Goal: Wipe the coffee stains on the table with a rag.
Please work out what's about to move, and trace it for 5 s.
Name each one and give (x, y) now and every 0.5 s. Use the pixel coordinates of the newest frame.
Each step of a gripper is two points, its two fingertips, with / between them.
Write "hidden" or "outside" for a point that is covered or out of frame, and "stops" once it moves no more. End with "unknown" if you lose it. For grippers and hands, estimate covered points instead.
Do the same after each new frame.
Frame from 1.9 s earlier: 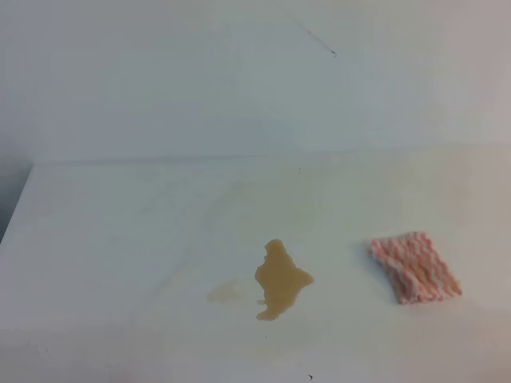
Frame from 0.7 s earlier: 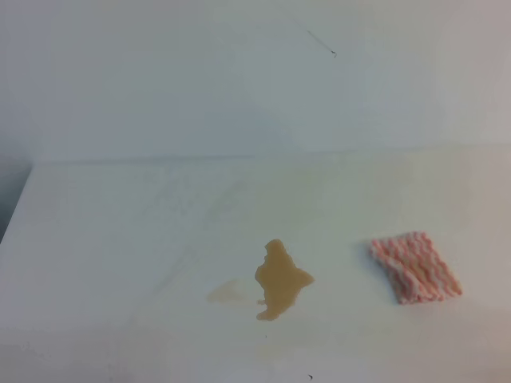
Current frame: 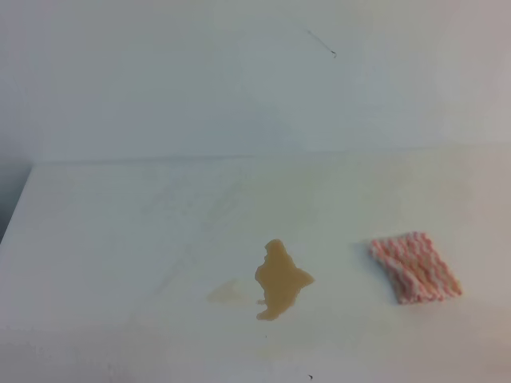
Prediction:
black robot gripper: outside outside outside outside outside (479, 282)/(485, 300) (438, 283)/(444, 302) (407, 286)/(411, 309) (397, 276)/(399, 299) (399, 276)/(403, 300) (398, 278)/(404, 302)

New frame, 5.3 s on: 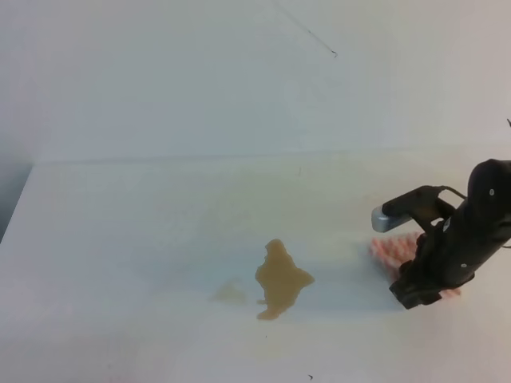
pink and white striped rag: (415, 268) (401, 267) (363, 271) (318, 276) (298, 276) (283, 275) (272, 284) (262, 301) (265, 281) (266, 269) (242, 287)
black robot gripper: (396, 280)/(404, 304) (379, 269)/(391, 287) (340, 271)/(351, 290) (297, 277)/(304, 298) (279, 270)/(284, 294) (268, 259)/(270, 286) (258, 269)/(260, 298) (249, 292)/(252, 323) (247, 273)/(252, 301) (247, 251)/(250, 280) (228, 273)/(234, 303)

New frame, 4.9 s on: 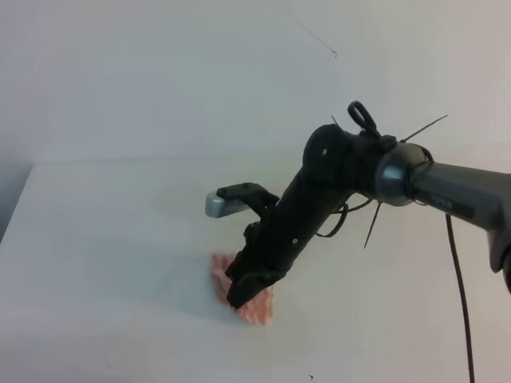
pink and white striped rag: (242, 289) (244, 282) (308, 245) (367, 218) (385, 236) (366, 278) stops
black robot gripper: (228, 273)/(233, 303) (224, 273)/(237, 302) (297, 226)/(308, 258) (362, 193)/(372, 222) (386, 195)/(393, 224) (384, 195)/(382, 227) outside outside outside outside outside

